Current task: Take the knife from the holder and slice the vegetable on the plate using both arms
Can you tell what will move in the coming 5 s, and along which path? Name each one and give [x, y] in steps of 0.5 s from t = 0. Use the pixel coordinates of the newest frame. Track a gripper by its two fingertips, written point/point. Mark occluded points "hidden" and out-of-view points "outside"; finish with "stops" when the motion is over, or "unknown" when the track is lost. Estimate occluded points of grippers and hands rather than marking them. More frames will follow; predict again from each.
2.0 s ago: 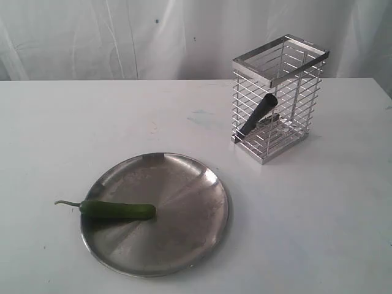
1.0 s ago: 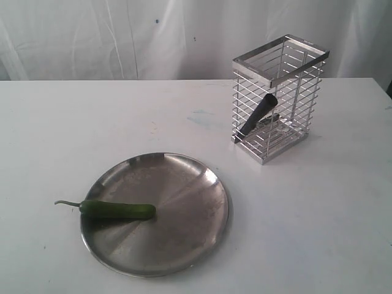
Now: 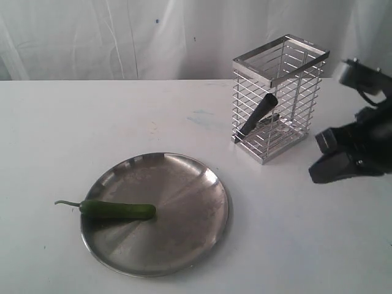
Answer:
black knife: [256, 118] [256, 118] [256, 118] [256, 118] [254, 118] [265, 99] [265, 92] [244, 112] [224, 153] [224, 177] [260, 121]
robot's right gripper: [310, 181]/[310, 181] [270, 101]/[285, 92] [247, 118]/[277, 101] [243, 121]/[269, 108] [252, 115]/[261, 111] [263, 87]/[273, 82] [284, 70]/[295, 66] [237, 83]/[246, 87] [239, 144]/[247, 149] [232, 173]/[241, 170] [275, 142]/[286, 124]

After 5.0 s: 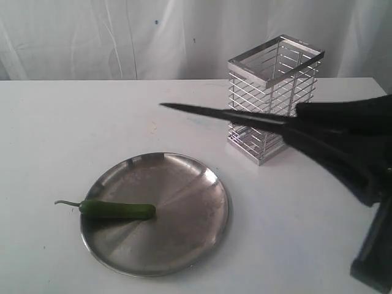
black knife: [260, 121] [334, 50] hidden [272, 43] [222, 123] [192, 181] [195, 206] [197, 227] stops
robot's right gripper: [275, 142]/[286, 124] outside outside [249, 61]/[253, 68] [231, 153]/[235, 160] [230, 195]/[235, 203] [233, 214]/[238, 222] [228, 229]/[246, 251] [225, 231]/[247, 244] [244, 195]/[273, 201] [236, 241]/[253, 231]

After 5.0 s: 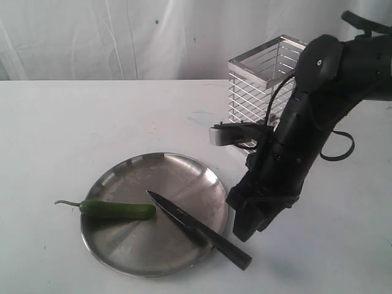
black knife: [199, 229] [199, 229] [199, 229] [199, 229] [199, 229] [199, 229] [198, 230] [212, 218] [223, 188] [219, 209] [211, 219]
robot's right gripper: [236, 241]/[253, 231] [223, 254]/[248, 238] [224, 266]/[246, 252] [212, 255]/[235, 246] [207, 262]/[228, 257] [201, 268]/[223, 266] [210, 270]/[217, 270] [230, 242]/[239, 239] [250, 235]/[257, 225] [257, 260]/[264, 249] [243, 269]/[250, 258]

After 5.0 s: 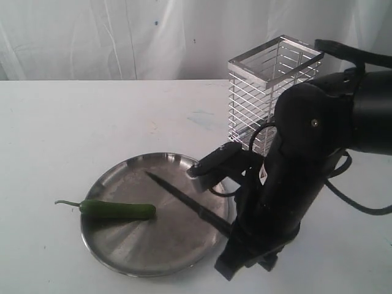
black knife: [211, 219] [243, 203] [243, 195] [243, 192] [241, 192] [239, 192] [238, 191] [234, 191] [214, 190] [199, 192] [194, 197]
long green vegetable: [114, 209] [114, 209] [114, 209] [114, 209] [114, 209] [119, 205] [126, 199] [127, 203] stops
robot's left gripper: outside [37, 213]/[38, 216] [101, 171]/[105, 208] [113, 193]/[112, 226] [116, 197]/[113, 230] [124, 190]/[125, 209] [130, 190]/[135, 207] [130, 182]/[139, 211] [128, 145]/[131, 151] [106, 125]/[108, 125] [126, 174]/[128, 174]
robot's right gripper: [243, 269]/[250, 258] [264, 251]/[274, 244] [259, 241]/[269, 235] [258, 237]/[268, 232] [254, 238]/[264, 233] [249, 238]/[259, 234] [248, 237]/[258, 233] [251, 240]/[262, 236] [247, 247]/[257, 242] [204, 230]/[215, 226] [204, 236]/[216, 231]

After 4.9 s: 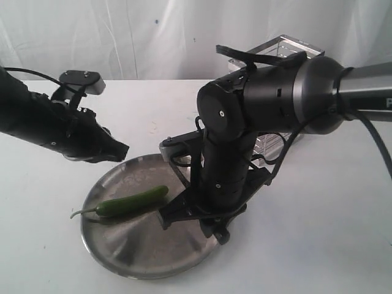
black knife: [195, 196] [192, 201] [188, 207] [185, 212] [182, 212] [181, 212] [181, 212] [178, 211] [177, 211] [177, 217] [176, 224]
robot's left gripper: [119, 149]/[121, 150] [48, 212]/[51, 213] [127, 143]/[129, 143] [144, 111]/[145, 111] [151, 138]/[152, 137] [157, 148]/[158, 148] [171, 156]/[172, 156] [165, 163]/[166, 163] [164, 174]/[165, 174] [160, 179]/[161, 179] [158, 183]/[159, 183]
robot's right gripper: [203, 236]/[215, 231] [204, 238]/[214, 233] [205, 259]/[216, 252] [194, 255]/[205, 250] [184, 256]/[196, 251] [187, 251]/[199, 246] [188, 253]/[199, 248] [181, 252]/[193, 248] [181, 252]/[193, 248] [181, 254]/[192, 249] [184, 264]/[195, 260]

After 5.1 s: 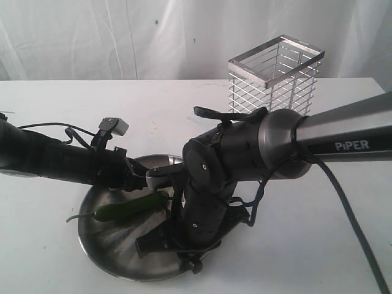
black knife: [176, 225] [181, 227] [192, 236] [194, 236] [196, 237] [198, 238] [203, 241] [206, 244] [204, 246] [202, 248] [200, 251]
long green vegetable: [126, 208] [128, 212] [140, 219] [141, 221] [141, 223] [142, 225] [144, 230] [144, 234] [142, 235] [140, 235] [138, 237]
round steel plate: [152, 217] [155, 221] [166, 227] [167, 228] [167, 229] [168, 230] [171, 233] [171, 236] [170, 236] [168, 237] [166, 238]
robot's left gripper: [158, 183]/[159, 183] [158, 185]/[159, 185] [165, 183]/[166, 183] [165, 178]/[166, 178] [176, 188]/[177, 189] [173, 198]/[174, 198] [171, 188]/[173, 188] [169, 160]/[170, 161] [172, 170]/[174, 170] [169, 195]/[170, 196] [168, 205]/[169, 205]
robot's right gripper: [183, 264]/[194, 259] [192, 267]/[203, 261] [202, 278]/[214, 272] [202, 278]/[214, 272] [202, 277]/[213, 271] [214, 285]/[225, 277] [220, 287]/[230, 280] [236, 283]/[246, 274] outside/[237, 286] outside/[230, 290] outside/[227, 287]

